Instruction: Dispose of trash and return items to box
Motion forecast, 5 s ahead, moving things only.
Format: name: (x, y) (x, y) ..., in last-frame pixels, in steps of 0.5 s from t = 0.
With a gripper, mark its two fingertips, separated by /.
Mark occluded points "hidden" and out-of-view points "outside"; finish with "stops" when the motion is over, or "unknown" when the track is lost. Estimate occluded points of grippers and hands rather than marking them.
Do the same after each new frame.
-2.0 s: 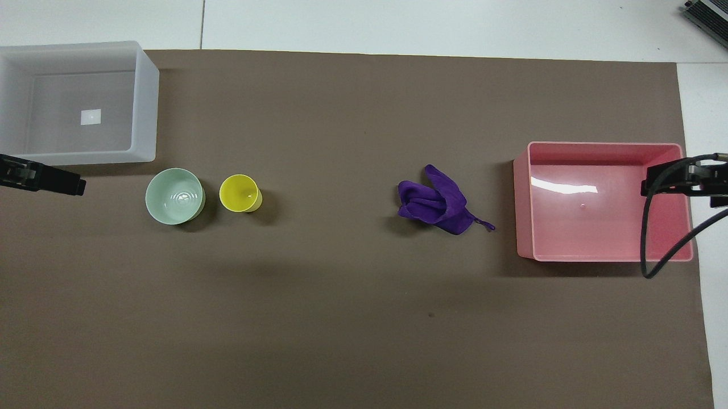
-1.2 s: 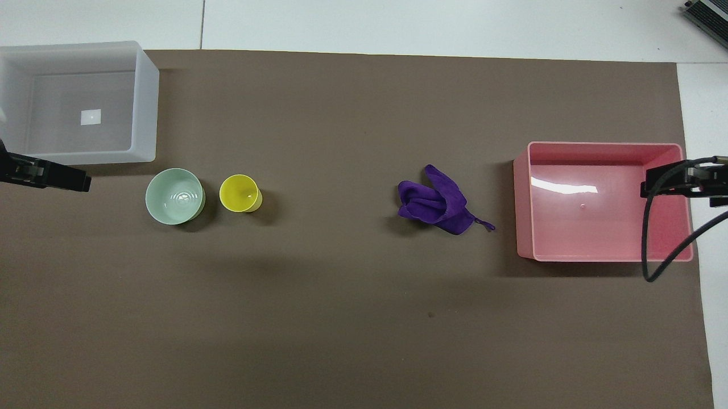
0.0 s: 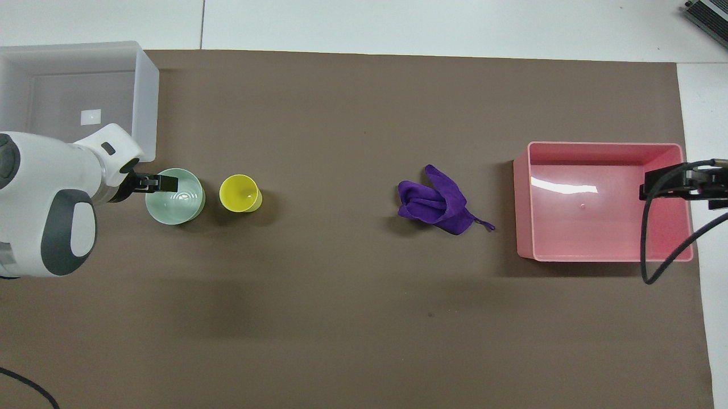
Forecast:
pale green bowl: (175, 197) (176, 196) (178, 184) (149, 168) (96, 136) (73, 96) (77, 91) (88, 98) stops
robot's left gripper: (172, 182)/(128, 180) (176, 184)/(148, 183) (153, 179)/(151, 179) (109, 158)/(108, 158) (52, 123)/(50, 123) (44, 92)/(43, 92) (49, 90)/(48, 90) (64, 99)/(62, 99) (63, 96)/(51, 98) (58, 83)/(21, 88) (104, 125)/(55, 126)
robot's right gripper: (710, 202)/(646, 193) (709, 205)/(645, 196) (708, 207)/(644, 197) (707, 205)/(643, 196) (656, 188)/(597, 182) (538, 174)/(488, 173) (482, 179)/(439, 183) (465, 186)/(425, 190) (450, 194)/(412, 200) (434, 202)/(419, 204) (432, 200)/(425, 201)

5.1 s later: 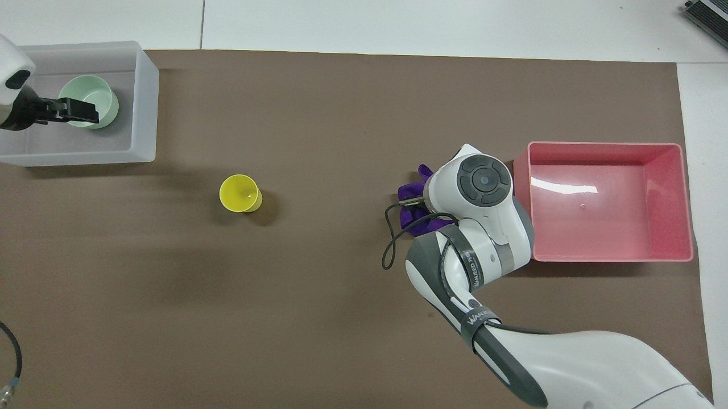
yellow cup: (240, 194) (240, 194) (240, 194) (240, 195) (240, 200) (210, 177) (133, 138) (85, 105) (76, 98) (66, 96) (70, 95)
purple cloth: (433, 204) (453, 189) (475, 181) (529, 170) (629, 170) (631, 186) (604, 200) (589, 205) (587, 206) stops
robot's left gripper: (116, 135)/(67, 135) (186, 163)/(140, 161) (228, 189)/(185, 184) (238, 198)/(217, 196) (227, 194)/(226, 194) (179, 164)/(177, 164) (99, 126)/(97, 126) (62, 100)/(60, 100) (55, 94)/(53, 94) (47, 93)/(45, 93) (55, 94)/(54, 94)
robot's right gripper: (436, 198)/(429, 198) (464, 189)/(456, 189) (506, 173)/(497, 172) (586, 161)/(577, 160) (650, 172)/(641, 172) (634, 188)/(626, 189) (606, 200)/(599, 201) (591, 206)/(584, 207) (591, 206)/(582, 207) (609, 204)/(571, 208) (611, 202)/(571, 206)

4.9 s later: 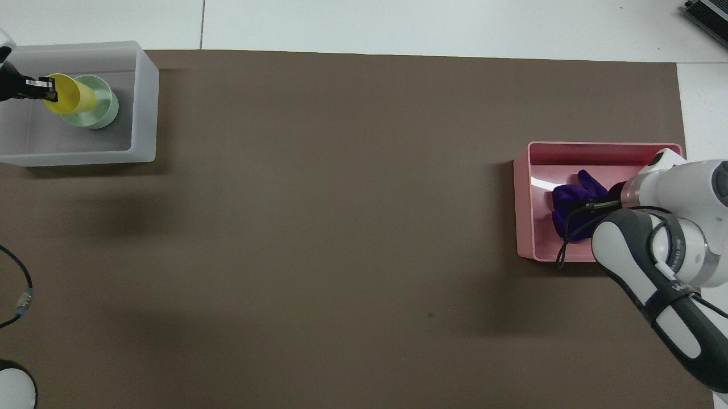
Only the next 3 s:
robot's left gripper: (54, 92)/(52, 93) (57, 94)/(51, 94) (63, 92)/(32, 93) (60, 78)/(9, 74) (92, 118)/(38, 112) (135, 154)/(79, 150) (126, 184)/(68, 177)
robot's right gripper: (610, 204)/(570, 208) (619, 194)/(577, 195) (610, 195)/(564, 192) (643, 191)/(590, 188) (678, 191)/(617, 187) (716, 202)/(650, 196) (714, 209)/(648, 204)

